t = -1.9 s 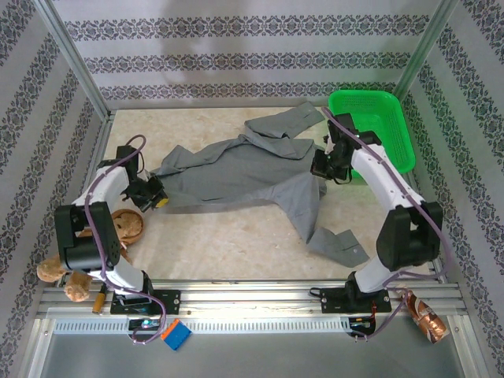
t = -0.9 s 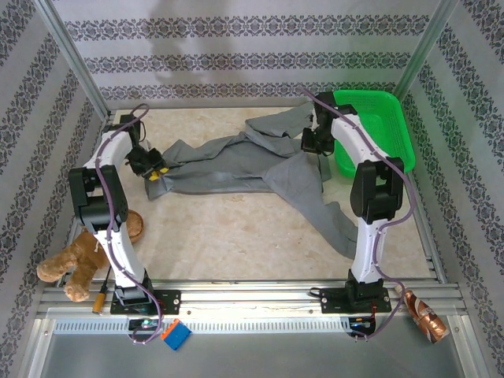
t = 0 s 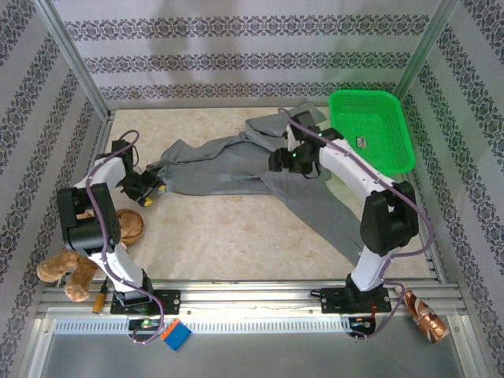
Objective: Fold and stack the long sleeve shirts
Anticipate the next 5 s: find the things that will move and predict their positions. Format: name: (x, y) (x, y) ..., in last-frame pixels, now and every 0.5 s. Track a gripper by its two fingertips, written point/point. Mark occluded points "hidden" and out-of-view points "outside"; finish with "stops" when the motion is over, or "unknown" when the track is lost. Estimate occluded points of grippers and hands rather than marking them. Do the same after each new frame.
grey long sleeve shirt: (272, 172) (272, 172) (272, 176) (276, 189) (276, 189) (276, 189) (276, 189) (276, 189) (276, 189) (270, 184) (263, 179)
robot's left gripper: (152, 200)/(162, 190) (154, 192)/(160, 186) (153, 191)/(154, 190) (148, 210)/(156, 203) (163, 180)/(178, 171) (206, 180)/(222, 175) (199, 164)/(223, 159) (201, 179)/(225, 174) (219, 193)/(243, 191) (214, 196)/(239, 194) (200, 196)/(225, 190)
robot's right gripper: (274, 167)/(292, 169) (261, 177)/(277, 179) (270, 181)/(285, 181) (285, 193)/(304, 194) (332, 226)/(353, 233) (332, 237)/(345, 241) (331, 226)/(331, 226) (316, 188)/(326, 191) (332, 234)/(343, 239) (333, 228)/(333, 228) (320, 181)/(320, 181)

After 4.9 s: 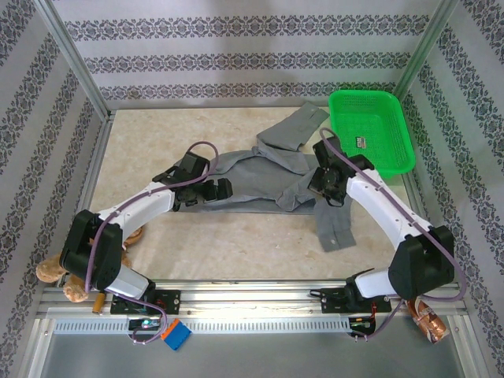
grey long sleeve shirt: (264, 180) (259, 175) (258, 173) (258, 173) (257, 175) stops
robot's left gripper: (203, 197)/(228, 192) (189, 193)/(214, 186) (187, 194)/(213, 187) (179, 199)/(204, 190) (167, 210)/(189, 196) (166, 210)/(188, 195) (166, 210)/(188, 196) (166, 212)/(187, 198) (162, 204)/(184, 189) (157, 179)/(179, 164) (151, 177)/(174, 163)
robot's right gripper: (322, 191)/(323, 191) (303, 150)/(304, 150) (296, 126)/(296, 126) (283, 123)/(289, 127) (285, 193)/(301, 191) (283, 195)/(294, 190) (294, 181)/(295, 180) (283, 177)/(290, 175) (289, 186)/(291, 185) (281, 173)/(281, 173) (213, 170)/(213, 170)

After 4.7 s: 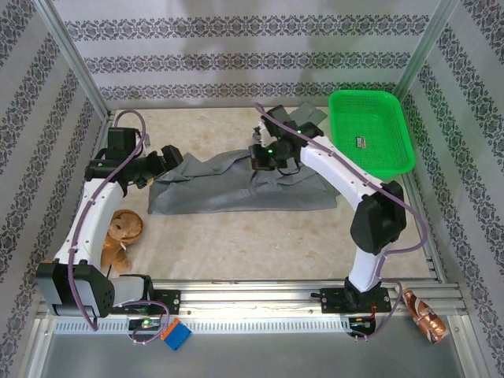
robot's left gripper: (155, 174)/(178, 160) (147, 180)/(170, 165) (151, 197)/(173, 181) (154, 204)/(176, 189) (160, 215)/(180, 201) (177, 212)/(190, 203) (186, 206)/(188, 205) (183, 211)/(186, 210) (197, 168)/(207, 163) (254, 175)/(262, 174) (244, 188)/(249, 187)
robot's right gripper: (254, 167)/(254, 167) (207, 172)/(207, 172) (194, 177)/(194, 177) (189, 189)/(189, 189) (182, 181)/(196, 188) (256, 159)/(272, 165) (289, 183)/(294, 184) (305, 197)/(312, 199) (308, 184)/(320, 191) (309, 186)/(318, 193) (318, 192)/(319, 192)

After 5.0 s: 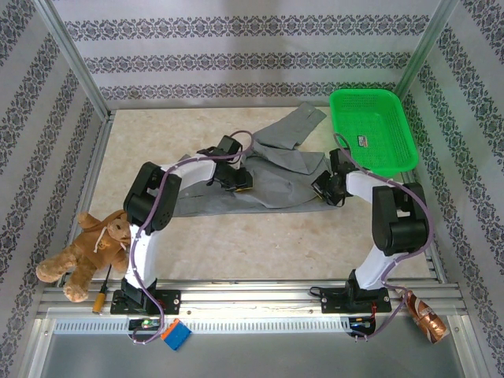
grey long sleeve shirt: (254, 177) (252, 178) (252, 179) (249, 180) (249, 190) (251, 199) stops
robot's left gripper: (244, 188)/(250, 187) (241, 189)/(249, 187) (212, 186)/(226, 182) (175, 212)/(190, 206) (171, 214)/(186, 208) (171, 223)/(187, 216) (179, 193)/(195, 185) (173, 167)/(187, 163) (174, 176)/(187, 174) (181, 180)/(185, 179) (169, 166)/(169, 166)
robot's right gripper: (318, 192)/(319, 192) (324, 195)/(325, 197) (309, 182)/(318, 189) (290, 189)/(296, 191) (298, 215)/(307, 216) (306, 232)/(318, 234) (292, 173)/(310, 178) (271, 202)/(286, 204) (272, 207)/(287, 209) (274, 213)/(289, 214) (277, 215)/(291, 216)

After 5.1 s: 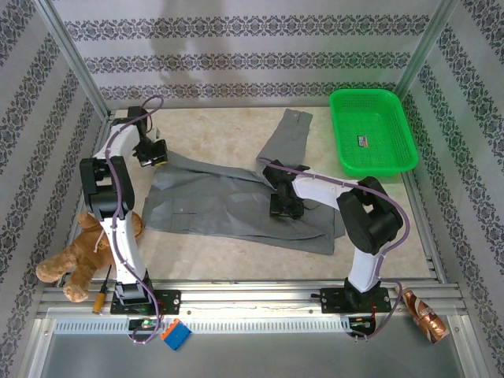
robot's left gripper: (164, 163)/(164, 162) (151, 159)/(163, 152) (200, 178)/(214, 172) (206, 210)/(220, 202) (204, 216)/(218, 209) (204, 217)/(218, 210) (202, 219)/(216, 213) (201, 220)/(216, 214) (201, 220)/(216, 215) (199, 221)/(216, 214) (165, 162)/(183, 152)
robot's right gripper: (278, 215)/(291, 216) (278, 214)/(293, 215) (290, 151)/(306, 156) (290, 158)/(304, 161) (289, 158)/(302, 161) (289, 151)/(299, 154) (295, 146)/(295, 147) (296, 120)/(296, 120) (292, 100)/(292, 100) (290, 96)/(290, 96) (290, 107)/(290, 107)

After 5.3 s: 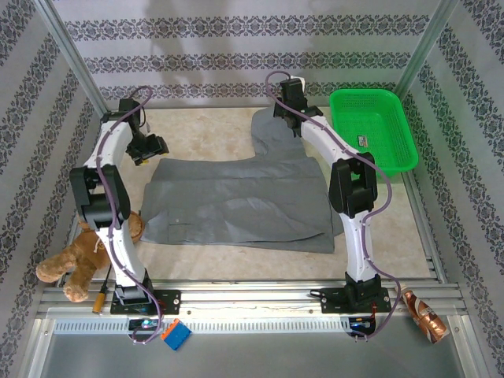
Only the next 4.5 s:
grey long sleeve shirt: (247, 195) (247, 195) (247, 196) (247, 196) (247, 195) (247, 195) (246, 200) (246, 208) (245, 211) (243, 214)
robot's left gripper: (148, 161)/(163, 155) (153, 158)/(163, 154) (158, 163)/(167, 160) (160, 163)/(167, 161) (163, 160)/(164, 160) (162, 159)/(162, 159) (158, 162)/(158, 162) (155, 180)/(155, 180) (157, 194)/(157, 194) (150, 207)/(161, 206)
robot's right gripper: (287, 104)/(288, 104) (283, 113)/(283, 113) (283, 116)/(283, 116) (283, 118)/(284, 118) (283, 117)/(283, 117) (290, 117)/(291, 117) (305, 127)/(306, 127) (318, 156)/(318, 156) (325, 189)/(325, 189) (326, 209)/(329, 210)

